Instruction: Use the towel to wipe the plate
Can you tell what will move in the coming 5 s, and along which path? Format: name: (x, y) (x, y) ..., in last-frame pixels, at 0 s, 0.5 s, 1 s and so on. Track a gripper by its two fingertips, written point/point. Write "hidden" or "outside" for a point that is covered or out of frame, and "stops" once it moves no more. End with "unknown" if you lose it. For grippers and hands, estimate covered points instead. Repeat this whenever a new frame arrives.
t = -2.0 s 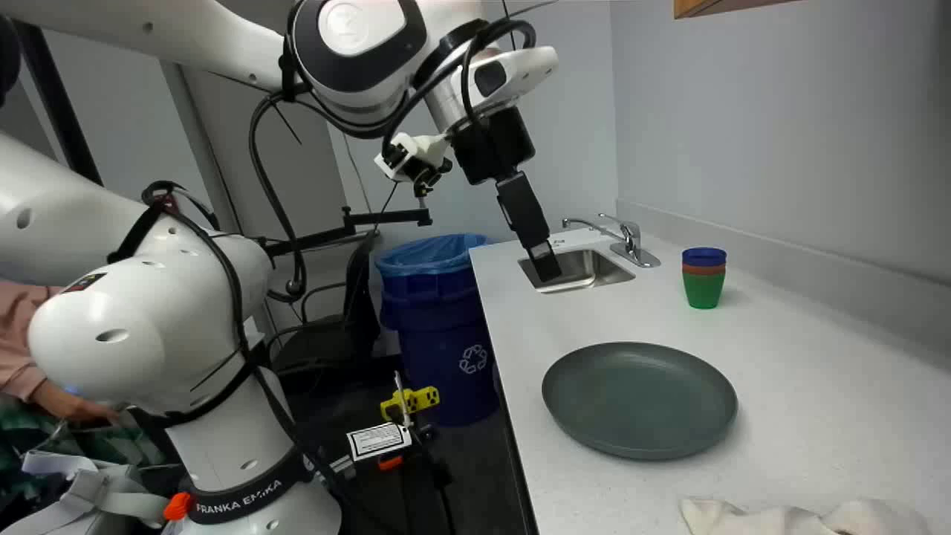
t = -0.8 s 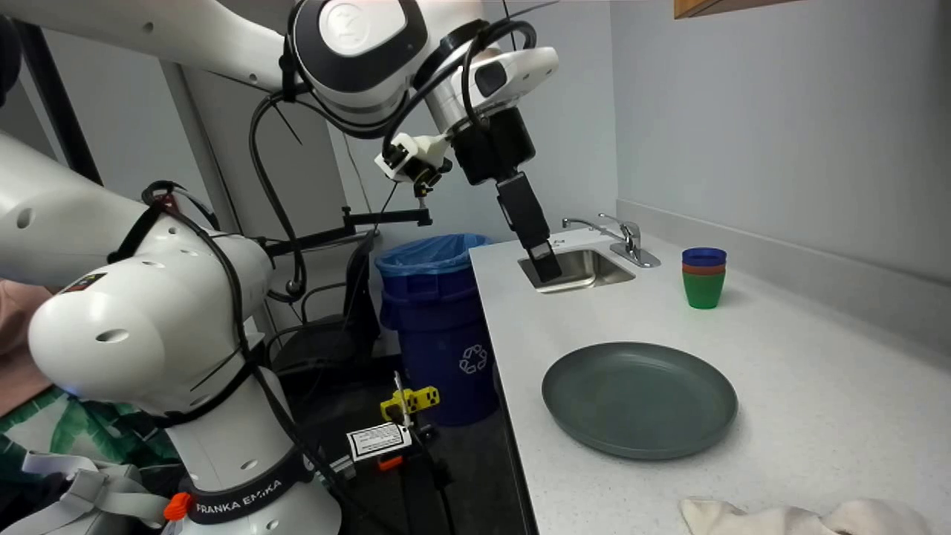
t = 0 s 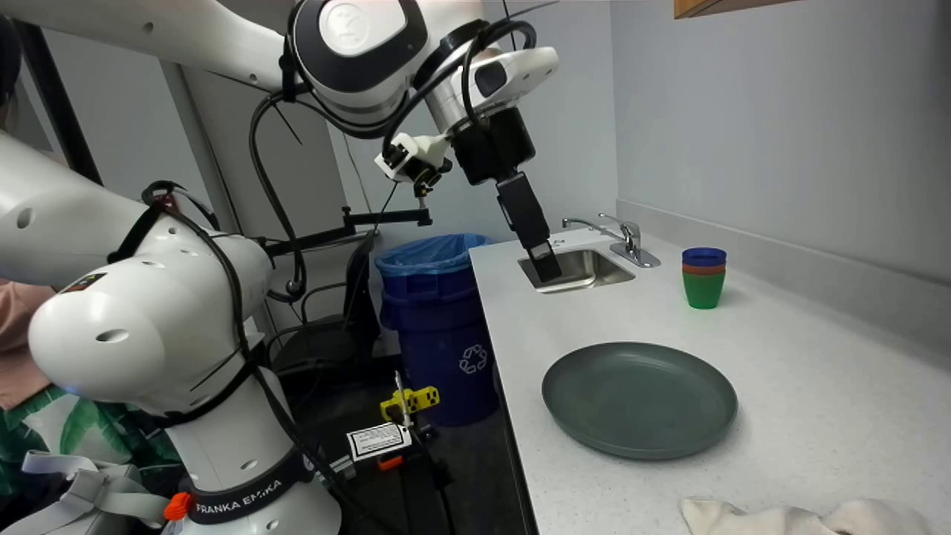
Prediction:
off-white towel: (802, 529) (802, 529) (802, 529) (802, 529) (802, 529) (802, 529) (802, 529) (802, 529) (803, 528) (805, 502) (803, 394)
gripper: (553, 276)/(544, 263) (555, 283)/(546, 268) (574, 321)/(568, 297) (603, 347)/(596, 315) (598, 371)/(593, 334) (686, 450)/(664, 391) (823, 512)/(765, 436) outside/(794, 487) outside/(793, 525) (829, 533)/(822, 525) (835, 368)/(829, 365)

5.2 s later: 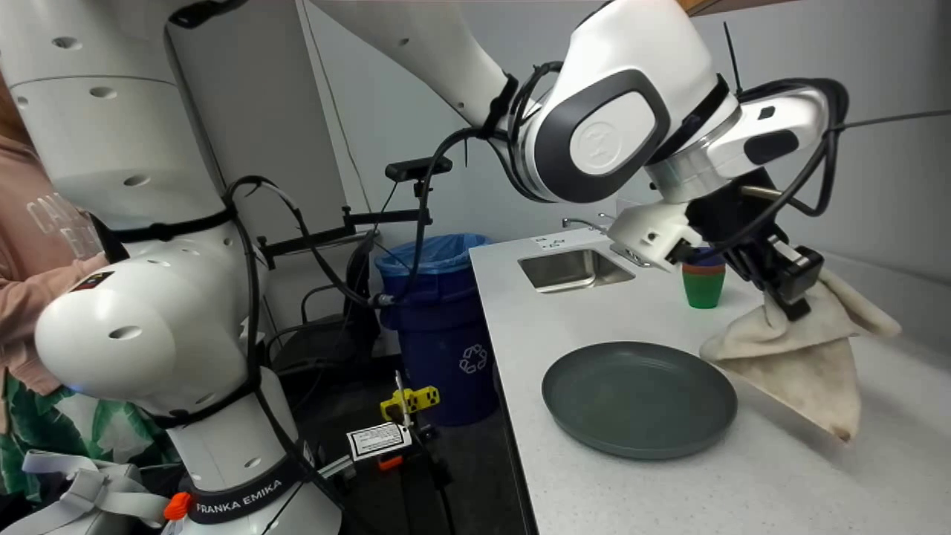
off-white towel: (802, 351) (696, 356) (676, 374) (662, 393) (659, 402) (654, 382) (633, 384) (609, 399) (654, 413) (658, 407) (641, 383)
gripper: (799, 316)/(794, 313) (698, 318)/(695, 316) (660, 370)/(657, 366) (669, 378)/(666, 374) (658, 402)/(656, 398) (661, 377)/(659, 374) (622, 365)/(620, 362) (605, 415)/(603, 412) (672, 442)/(669, 438) (692, 423)/(689, 419) (653, 373)/(650, 370)

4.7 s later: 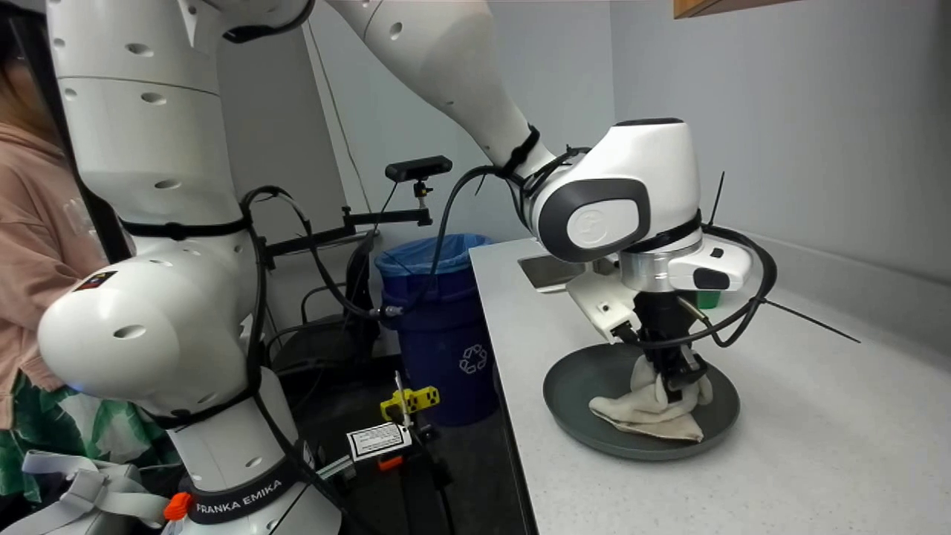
off-white towel: (654, 401) (630, 371) (603, 392) (634, 416) (677, 408) (670, 391) (626, 367) (602, 391) (631, 407) (659, 396) (638, 365)
gripper: (674, 401)/(671, 399) (640, 362)/(637, 359) (608, 395)/(606, 391) (636, 438)/(633, 434) (706, 418)/(703, 415) (686, 386)/(683, 384) (621, 345)/(619, 342) (602, 389)/(600, 386) (649, 426)/(646, 422) (699, 401)/(696, 398) (634, 347)/(633, 344)

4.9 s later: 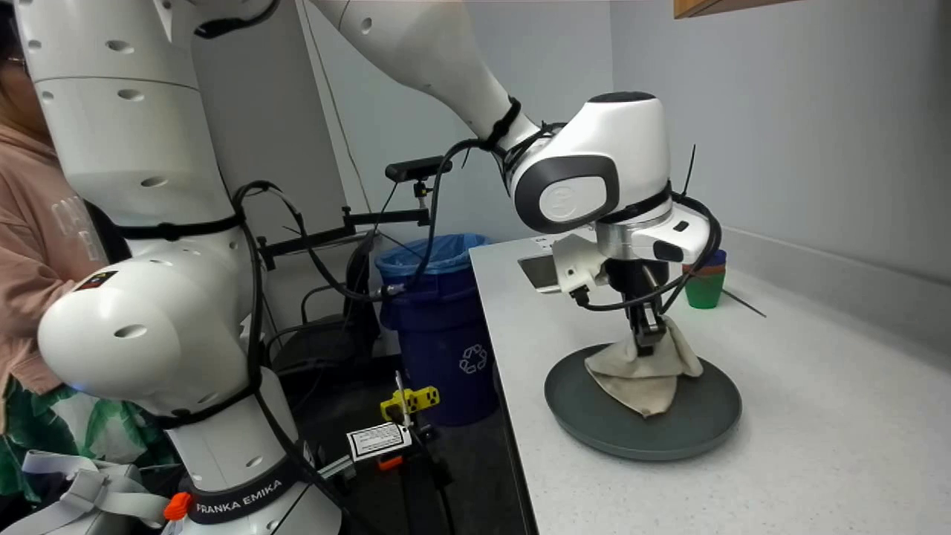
off-white towel: (643, 366) (607, 361) (612, 398) (648, 402) (668, 393) (671, 346) (671, 307) (652, 314) (640, 318) stops
gripper: (645, 354)/(644, 352) (603, 345)/(602, 342) (611, 403)/(610, 400) (675, 418)/(672, 414) (686, 394)/(683, 391) (684, 332)/(682, 329) (671, 264)/(669, 262) (643, 271)/(633, 262) (656, 291)/(627, 270) (678, 300)/(635, 279) (712, 267)/(656, 256)

